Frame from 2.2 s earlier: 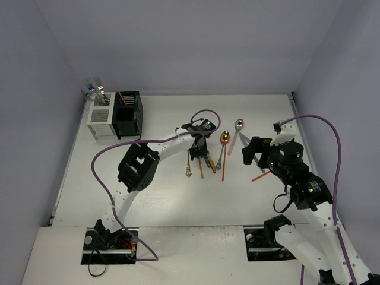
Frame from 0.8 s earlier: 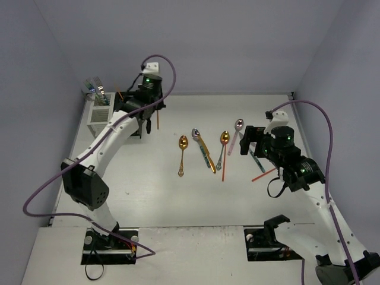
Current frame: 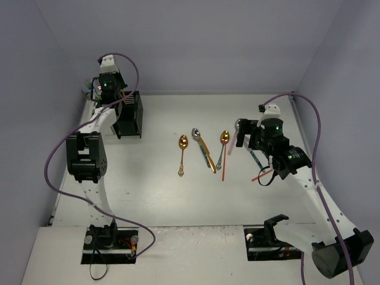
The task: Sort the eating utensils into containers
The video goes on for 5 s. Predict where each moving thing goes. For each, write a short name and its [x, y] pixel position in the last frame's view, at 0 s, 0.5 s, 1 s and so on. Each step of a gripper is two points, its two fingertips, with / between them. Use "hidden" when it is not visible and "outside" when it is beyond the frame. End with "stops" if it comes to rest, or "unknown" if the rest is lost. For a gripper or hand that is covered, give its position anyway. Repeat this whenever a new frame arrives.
red chopstick: [224, 160] [224, 160] [224, 160] [224, 160] [224, 159] [222, 156] [219, 152] [216, 140] [214, 135] [206, 128] [148, 96]
robot's left gripper: [118, 74]/[119, 74] [122, 87]/[125, 87] [111, 84]/[127, 81] [132, 110]/[152, 110] [134, 126]/[153, 125] [144, 126]/[162, 125] [168, 125]/[185, 124] [200, 129]/[216, 128] [213, 122]/[216, 122] [212, 120]/[213, 120] [141, 80]/[142, 79]
robot's right gripper: [238, 136]/[261, 136] [237, 139]/[261, 140] [234, 142]/[257, 144] [224, 159]/[239, 161] [223, 170]/[231, 171] [227, 170]/[228, 170] [221, 164]/[223, 164] [217, 148]/[219, 148] [216, 146]/[217, 145] [206, 145]/[224, 139] [216, 137]/[239, 135]

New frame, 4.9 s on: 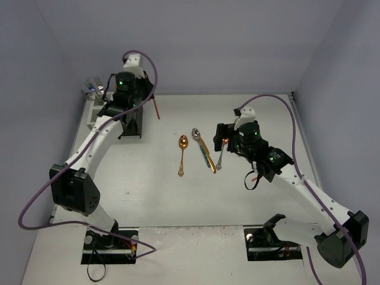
red chopstick: [152, 97] [130, 94] [121, 93] stops
red chopstick: [270, 172] [270, 172] [270, 172] [270, 172] [270, 172] [270, 172] [256, 155] [240, 137] [227, 121] [210, 119] [199, 115]
robot's left gripper: [152, 86]/[153, 86] [114, 66]/[115, 66] [117, 82]/[122, 81] [113, 87]/[128, 82] [147, 104]/[164, 105] [154, 122]/[170, 123] [156, 122]/[172, 123] [172, 113]/[190, 115] [196, 108]/[212, 109] [210, 109]/[216, 110] [211, 107]/[212, 107]
robot's right gripper: [214, 138]/[237, 136] [227, 135]/[250, 137] [235, 139]/[258, 145] [247, 155]/[266, 166] [253, 173]/[264, 181] [257, 175]/[262, 180] [263, 180]/[264, 181] [264, 152]/[265, 153] [223, 137]/[224, 137] [213, 135]/[214, 135] [202, 138]/[219, 130]

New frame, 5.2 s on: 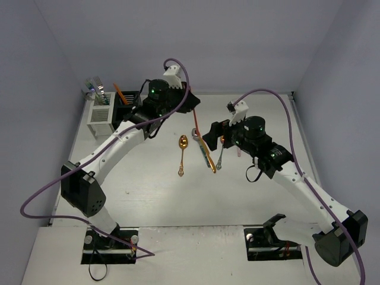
red chopstick: [195, 113] [128, 78] [125, 93] hidden hidden [121, 94] stops
ornate gold spoon: [182, 155] [182, 155] [182, 155] [182, 155] [182, 155] [182, 155] [182, 155] [182, 155] [179, 153] [159, 135] [121, 108]
robot's left gripper: [197, 100]/[199, 100] [124, 64]/[126, 64] [121, 84]/[123, 83] [115, 91]/[130, 86] [150, 93]/[167, 95] [169, 136]/[182, 140] [176, 140]/[186, 143] [183, 141]/[187, 143] [182, 145]/[183, 145] [154, 116]/[155, 117] [94, 88]/[96, 88]
robot's right gripper: [203, 137]/[222, 128] [213, 138]/[234, 132] [218, 141]/[239, 135] [218, 142]/[239, 136] [222, 143]/[243, 137] [224, 149]/[245, 143] stops

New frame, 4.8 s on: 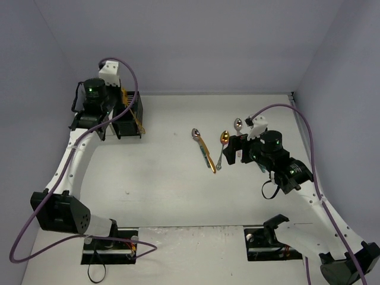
ornate gold spoon: [132, 111] [101, 104] [91, 100] hidden hidden [94, 109] stops
silver spoon with teal handle: [201, 147] [201, 147] [201, 147] [201, 147] [201, 147] [201, 147] [201, 147] [201, 147] [201, 148] [197, 155] [177, 152]
gold knife: [207, 154] [207, 154] [207, 154] [207, 154] [207, 154] [207, 154] [207, 154] [207, 154] [207, 154] [206, 157] [202, 161]
robot's left gripper: [119, 93]/[121, 93] [80, 84]/[82, 84] [72, 81]/[74, 81] [81, 91]/[83, 91] [82, 97]/[92, 95] [108, 88]/[125, 88] [177, 124]/[190, 126] [186, 134]/[196, 134] [194, 134]/[197, 134] [193, 137]/[194, 137] [170, 139]/[172, 139]

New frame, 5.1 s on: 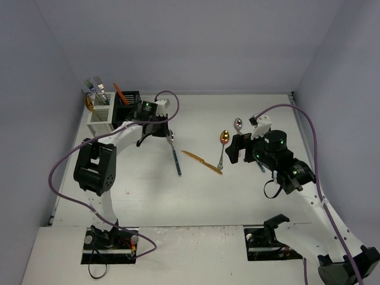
silver spoon with teal handle: [174, 152] [129, 119] [96, 99] [93, 100] [94, 109] stops
iridescent gold spoon with silvery handle: [223, 149] [223, 149] [223, 149] [223, 149] [223, 149] [223, 149] [223, 149] [223, 149] [223, 149] [221, 144] [211, 136]
robot's left gripper: [168, 134]/[169, 134] [122, 92]/[124, 92] [68, 76]/[70, 76] [73, 84]/[75, 84] [76, 98]/[87, 96] [106, 84]/[123, 84] [176, 117]/[189, 121] [161, 122]/[177, 125] [144, 133]/[164, 136] [143, 136]/[163, 138] [159, 128]/[177, 129]
robot's right gripper: [226, 149]/[247, 143] [226, 150]/[247, 143] [225, 150]/[246, 144] [224, 151]/[245, 144] [225, 150]/[245, 144] [225, 150]/[246, 144] [227, 150]/[246, 149] [223, 148]/[235, 150] [222, 148]/[228, 149] [223, 144]/[224, 145] [209, 130]/[210, 130]

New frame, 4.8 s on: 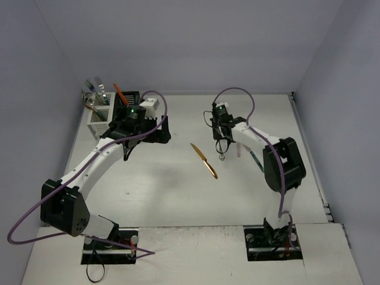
iridescent gold spoon with silvery handle: [220, 138] [196, 132] [193, 134] [179, 129] [130, 112] [85, 99] [88, 105] [92, 109] hidden [93, 110] [93, 110]
robot's left gripper: [152, 134]/[171, 136] [170, 119]/[185, 118] [184, 120]/[186, 120] [176, 115]/[177, 116] [99, 84]/[101, 84] [75, 82]/[77, 82] [82, 88]/[84, 88] [80, 99]/[96, 99] [84, 100]/[106, 95] [126, 121]/[147, 120] [135, 130]/[155, 129]
robot's right gripper: [217, 136]/[219, 136] [191, 131]/[192, 130] [187, 133]/[188, 132] [180, 136]/[196, 125] [207, 126]/[227, 119] [209, 129]/[229, 122] [210, 130]/[231, 124] [213, 131]/[234, 126] [229, 128]/[247, 130] [236, 138]/[244, 140] [233, 139]/[238, 140]

